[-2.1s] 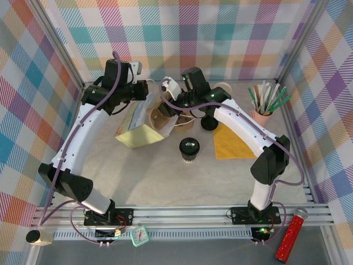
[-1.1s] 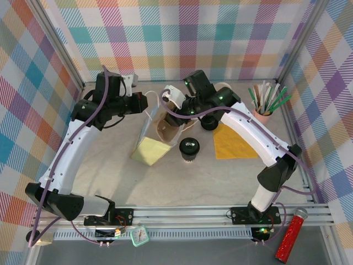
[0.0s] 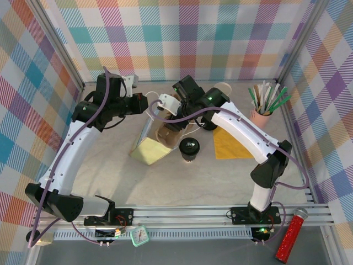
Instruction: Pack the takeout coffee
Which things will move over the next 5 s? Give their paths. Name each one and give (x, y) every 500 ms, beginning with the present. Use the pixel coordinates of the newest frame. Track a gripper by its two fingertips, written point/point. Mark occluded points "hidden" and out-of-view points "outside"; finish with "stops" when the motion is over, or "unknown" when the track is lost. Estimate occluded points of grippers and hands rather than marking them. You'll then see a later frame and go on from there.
yellow patterned paper bag: (157, 135) (157, 135) (156, 135) (154, 134) (153, 134) (153, 134) (154, 134) (153, 133) (152, 132) (150, 132) (149, 131)
robot's right gripper: (169, 125)/(173, 116) (169, 118)/(173, 110) (165, 127)/(169, 118) (164, 128)/(168, 120) (164, 130)/(168, 122) (163, 134)/(167, 127) (166, 131)/(170, 124) (169, 131)/(173, 123) (169, 127)/(174, 120) (172, 126)/(177, 118) (172, 123)/(176, 116)

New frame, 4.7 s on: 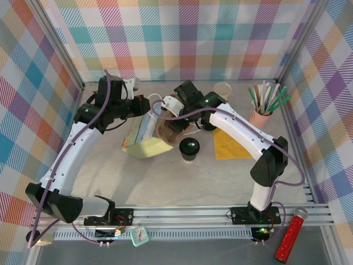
yellow patterned paper bag: (149, 131) (149, 131) (152, 132) (160, 135) (164, 137) (165, 138) (164, 140) (161, 142) (160, 142) stops
brown pulp cup carrier: (174, 123) (173, 122) (173, 121) (174, 120) (175, 121) (174, 124) (172, 127) (170, 128) (168, 129) (165, 131) (164, 132)
robot's right gripper: (171, 126)/(176, 118) (172, 121)/(178, 113) (168, 121)/(173, 112) (171, 122)/(176, 113) (174, 120)/(179, 110) (176, 121)/(180, 112) (172, 131)/(175, 121) (172, 136)/(175, 126) (169, 138)/(172, 129) (165, 138)/(168, 129) (163, 138)/(167, 130)

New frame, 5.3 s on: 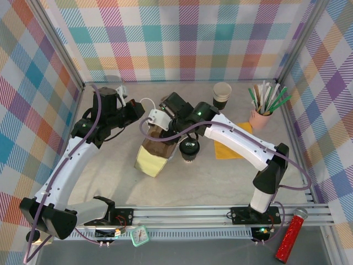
brown pulp cup carrier: (163, 134) (159, 135) (156, 135) (156, 135) (158, 136) (155, 140) (156, 145) (159, 148) stops
robot's left gripper: (143, 108)/(143, 108) (142, 109)/(143, 109) (141, 109)/(141, 109) (128, 111)/(128, 111) (130, 110)/(130, 110) stops
robot's right gripper: (162, 138)/(166, 129) (161, 140)/(164, 132) (155, 141)/(158, 133) (160, 140)/(163, 132) (158, 139)/(161, 130) (156, 145)/(158, 136) (156, 147)/(160, 135) (153, 146)/(159, 129) (150, 141)/(158, 124) (153, 144)/(161, 127) (153, 144)/(161, 127)

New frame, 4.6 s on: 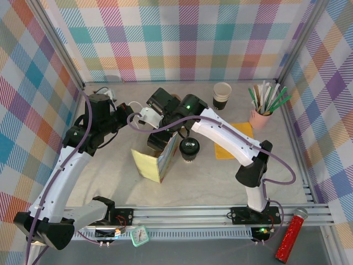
yellow patterned paper bag: (155, 148) (155, 148) (155, 148) (155, 147) (153, 145) (149, 144) (152, 144) (153, 144) (154, 144) stops
robot's left gripper: (131, 111)/(131, 111) (132, 111)/(132, 111) (131, 111)/(132, 111) (129, 112)/(130, 112) (120, 116)/(120, 116) (119, 115)/(119, 115) (120, 114)/(121, 114) (130, 114)/(130, 114) stops
robot's right gripper: (153, 143)/(161, 127) (153, 144)/(161, 127) (153, 144)/(162, 126) (152, 137)/(164, 118) (161, 123)/(178, 108) (159, 125)/(175, 110) (157, 126)/(174, 111) (156, 126)/(172, 111) (157, 124)/(174, 109) (174, 118)/(191, 114) (175, 121)/(175, 121)

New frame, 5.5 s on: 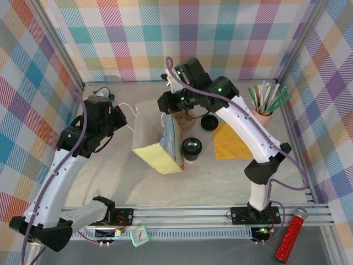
yellow patterned paper bag: (157, 139) (151, 136) (148, 140) (153, 139) (157, 138) stops
brown pulp cup carrier: (165, 143) (153, 141) (152, 144) (157, 143) (160, 143) stops
robot's left gripper: (120, 114)/(120, 114) (122, 112)/(122, 112) (124, 115)/(124, 115) (125, 114)/(125, 114) (126, 113)/(126, 113) (126, 113)/(127, 112) (117, 114)/(133, 107) (127, 114)/(144, 110) (139, 119)/(151, 116) (141, 120)/(153, 118) (141, 121)/(153, 119)
robot's right gripper: (159, 106)/(160, 106) (164, 110)/(165, 110) (167, 115)/(169, 115) (168, 115)/(168, 115) (168, 114)/(169, 114) (169, 116)/(169, 116) (169, 118)/(170, 118) (170, 119)/(170, 119) (171, 118)/(171, 118) stops

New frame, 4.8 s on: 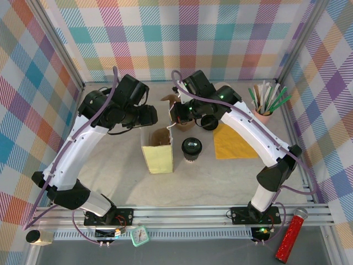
robot's left gripper: (141, 120)/(153, 118) (141, 121)/(153, 119) (139, 122)/(151, 120) (137, 121)/(151, 119) (116, 115)/(141, 109) (108, 124)/(130, 114) (108, 126)/(129, 115) stops
robot's right gripper: (172, 117)/(173, 117) (172, 117)/(173, 117) (172, 118)/(173, 117) (170, 118)/(175, 117) (178, 114)/(197, 111) (195, 136)/(211, 134) (185, 147)/(202, 143) (184, 147)/(200, 143) stops

